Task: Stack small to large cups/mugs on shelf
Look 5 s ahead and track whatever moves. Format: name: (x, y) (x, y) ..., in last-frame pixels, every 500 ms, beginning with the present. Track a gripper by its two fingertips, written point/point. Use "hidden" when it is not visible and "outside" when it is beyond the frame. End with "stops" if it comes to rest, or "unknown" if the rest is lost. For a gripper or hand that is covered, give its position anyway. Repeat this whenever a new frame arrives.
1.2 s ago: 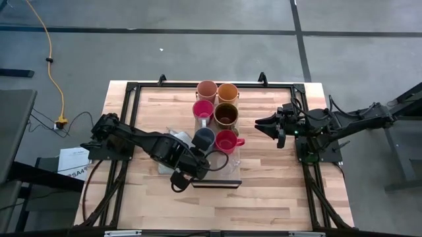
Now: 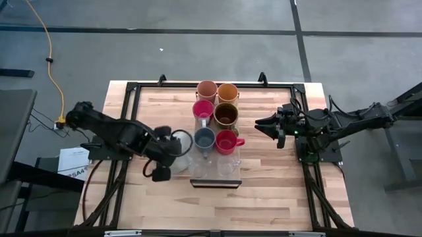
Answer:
robot's left gripper: (174, 157)/(174, 157) (185, 173)/(185, 173) (189, 174)/(189, 174) (192, 171)/(192, 171) (181, 143)/(181, 143) (158, 113)/(158, 113) (158, 115)/(158, 115) (161, 120)/(161, 120) (161, 125)/(161, 125) (167, 139)/(167, 139) (167, 140)/(167, 140)
robot's right gripper: (255, 126)/(255, 122) (255, 126)/(255, 122) (255, 126)/(255, 123) (255, 126)/(255, 123) (257, 116)/(257, 114) (258, 109)/(258, 109) (254, 110)/(254, 110) (254, 111)/(254, 111) (254, 112)/(254, 112) (253, 114)/(253, 114) (266, 112)/(266, 112)

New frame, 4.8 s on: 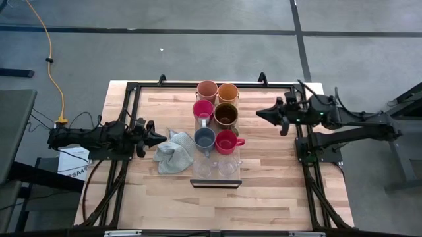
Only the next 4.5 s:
robot's right gripper: (255, 113)/(255, 113) (269, 119)/(269, 119) (268, 129)/(268, 129) (264, 133)/(264, 133) stops

